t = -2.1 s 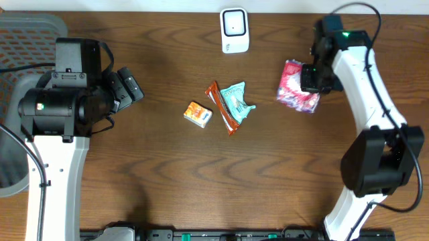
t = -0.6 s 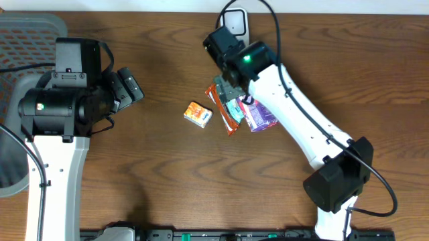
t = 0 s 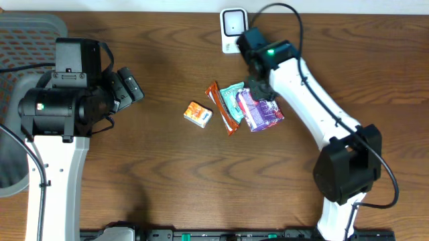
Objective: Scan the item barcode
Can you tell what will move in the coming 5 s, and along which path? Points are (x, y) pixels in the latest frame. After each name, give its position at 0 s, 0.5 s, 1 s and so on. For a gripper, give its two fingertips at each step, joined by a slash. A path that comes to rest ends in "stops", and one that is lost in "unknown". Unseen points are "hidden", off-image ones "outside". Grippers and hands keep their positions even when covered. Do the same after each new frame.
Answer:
pink and purple packet: (259, 110) (253, 115) (253, 115) (253, 115) (253, 115) (253, 115) (258, 110) (285, 95) (324, 110) (311, 110) (298, 110)
right gripper: (256, 95)/(267, 95) (235, 119)/(244, 118) (250, 109)/(257, 109) (265, 98)/(270, 100) (280, 88)/(283, 91) (267, 112)/(272, 115) (270, 113)/(274, 116) (293, 97)/(298, 101) (315, 109)/(322, 112) (309, 106)/(316, 108) (303, 102)/(309, 105)

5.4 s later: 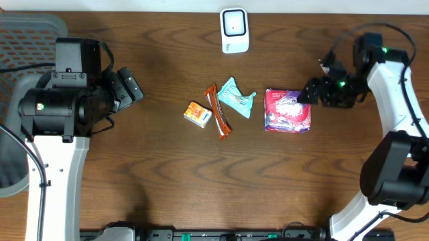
pink and purple packet: (288, 110) (281, 110) (273, 61) (241, 12) (258, 19) (388, 52) (398, 78) (404, 94) stops
right gripper: (298, 99)/(304, 102) (289, 108)/(294, 112) (279, 64)/(284, 70) (249, 14)/(253, 23) (263, 25)/(267, 32) (389, 60)/(394, 66) (402, 56)/(410, 71) (349, 58)/(358, 75) (245, 76)/(254, 86) (228, 98)/(237, 105) (234, 92)/(241, 96)

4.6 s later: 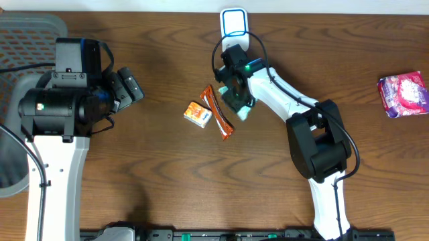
teal wipes packet: (237, 101) (240, 89) (231, 96) (230, 97) (230, 96) (236, 76) (238, 52) (239, 28) (280, 44) (330, 69) (358, 85)
right gripper: (230, 100)/(239, 107) (235, 90)/(241, 93) (224, 94)/(233, 96) (224, 93)/(232, 96) (224, 91)/(230, 95) (231, 75)/(237, 78) (234, 54)/(239, 57) (237, 34)/(241, 36) (274, 43)/(283, 50) (320, 61)/(336, 72) (345, 70)/(364, 83)

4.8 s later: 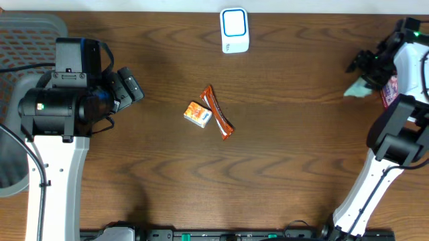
teal wipes packet: (361, 85) (354, 84) (353, 85) (360, 87) (367, 89) (371, 91) stops
red-orange candy bar: (217, 112) (217, 112) (217, 112) (217, 112) (217, 112) (217, 112) (217, 112) (217, 112) (216, 114) (221, 113) (229, 108)
right gripper: (348, 71)/(367, 86) (340, 68)/(358, 79) (335, 66)/(353, 76) (336, 67)/(353, 76) (337, 67)/(354, 76) (289, 68)/(309, 77) (239, 86)/(251, 92) (213, 103)/(220, 107) (213, 113)/(221, 115) (218, 114)/(225, 114) (233, 103)/(239, 104)

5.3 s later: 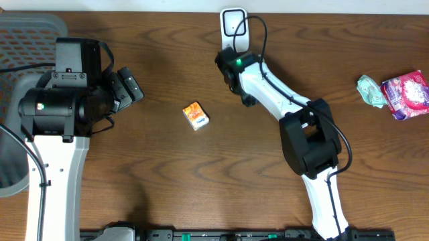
red-orange candy bar: hidden (248, 89) (266, 99) (266, 99) (266, 99) (253, 69) (262, 50) (276, 36) (330, 45) (389, 72) (381, 80)
right gripper: (243, 95)/(249, 98) (234, 99)/(243, 100) (238, 85)/(253, 85) (266, 92)/(282, 93) (263, 97)/(272, 97) (250, 70)/(257, 70) (258, 51)/(265, 52) (272, 37)/(279, 38) (322, 44)/(330, 46) (382, 66)/(390, 67) (373, 68)/(389, 71)

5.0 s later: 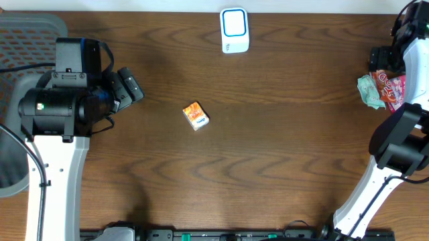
small orange tissue pack: (196, 116) (196, 116) (196, 116) (196, 116) (196, 116) hidden hidden (203, 114) (212, 110) (221, 112) (221, 112)
right gripper: (373, 68)/(389, 71) (311, 74)/(325, 77) (249, 80)/(261, 84) (196, 90)/(208, 92) (180, 118)/(198, 110) (182, 122)/(200, 114) (186, 125)/(202, 116) (197, 116)/(208, 113) (217, 105)/(223, 109) (247, 104)/(257, 108) (243, 96)/(256, 98)

